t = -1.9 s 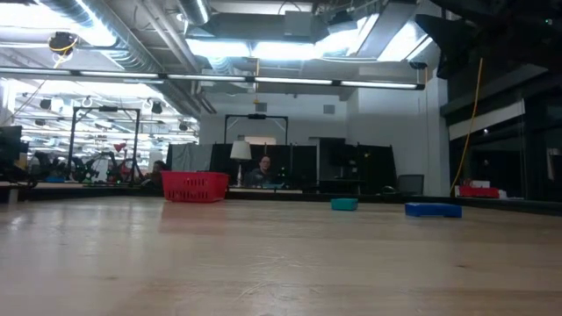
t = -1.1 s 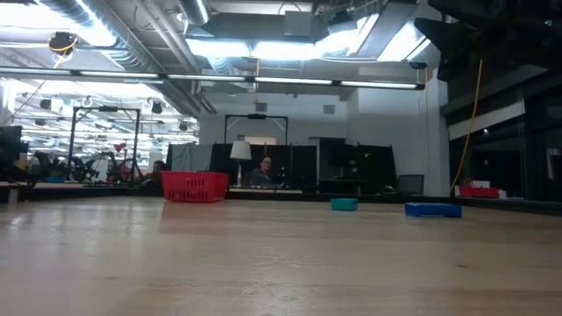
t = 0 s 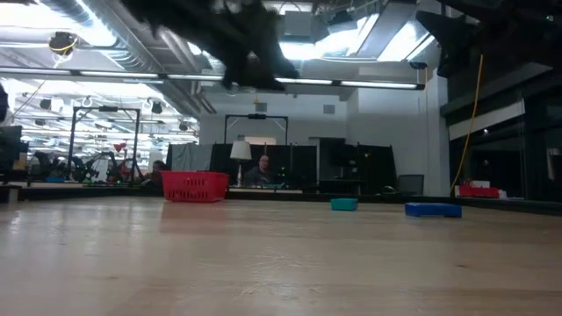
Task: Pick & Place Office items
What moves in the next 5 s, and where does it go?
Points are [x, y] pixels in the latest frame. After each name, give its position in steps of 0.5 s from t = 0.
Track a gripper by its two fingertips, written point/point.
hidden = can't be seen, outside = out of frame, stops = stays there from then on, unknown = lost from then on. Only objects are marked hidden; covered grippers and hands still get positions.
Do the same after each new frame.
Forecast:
teal block: [344, 205] [344, 205] [344, 205] [344, 205] [344, 205] [344, 205] [342, 203] [334, 120] [308, 4] hidden hidden
robot's left gripper: [285, 88]/[299, 78] [312, 154]/[328, 156] [323, 174]/[348, 176] [328, 175]/[357, 173] [333, 185]/[364, 182] [340, 215]/[370, 215] [341, 224]/[356, 227] [356, 126]/[370, 126] [296, 1]/outside [84, 17]/outside outside
robot's right gripper: outside/[420, 16] [395, 33]/[401, 44] [391, 19]/[397, 29] [394, 8]/[394, 20] outside/[402, 4] outside/[402, 3] outside/[402, 2] outside outside outside outside

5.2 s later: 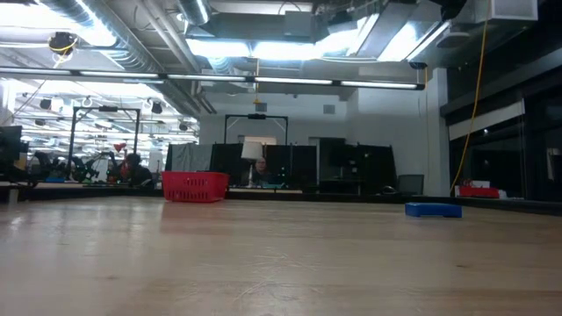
blue stapler: [433, 210] [433, 210] [433, 210] [433, 210] [433, 210] [433, 210] [432, 210] [422, 184] [387, 61] [351, 11] hidden
robot's left gripper: outside outside [232, 149]/[249, 155] [364, 144]/[383, 139] [391, 153]/[411, 150] [392, 149]/[410, 145] [432, 212]/[455, 216] [442, 220]/[456, 220] [434, 76]/[438, 66] [350, 14]/outside outside

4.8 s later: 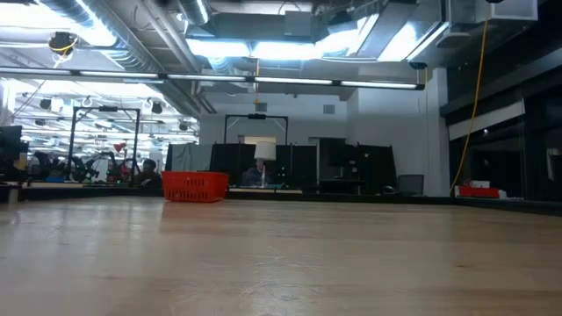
robot's left gripper: outside outside [46, 11]/outside outside outside outside outside outside outside outside [100, 24]/[79, 10]
robot's right gripper: outside outside outside outside outside outside outside outside outside outside outside/[534, 18]

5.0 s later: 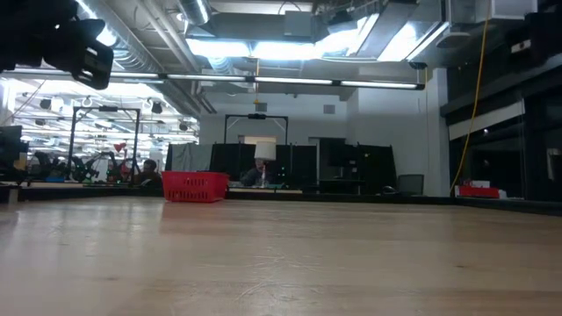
robot's left gripper: [100, 24]/[79, 10] [101, 27]/[80, 13] [108, 52]/[90, 41] [106, 69]/[89, 58] [103, 31]/[85, 16] [117, 12]/outside [123, 26]/[112, 13] [105, 43]/[89, 30] [98, 41]/[82, 28] [96, 41]/[79, 28] [71, 31]/[48, 17]
robot's right gripper: outside/[534, 18] outside outside outside outside outside outside outside outside outside outside

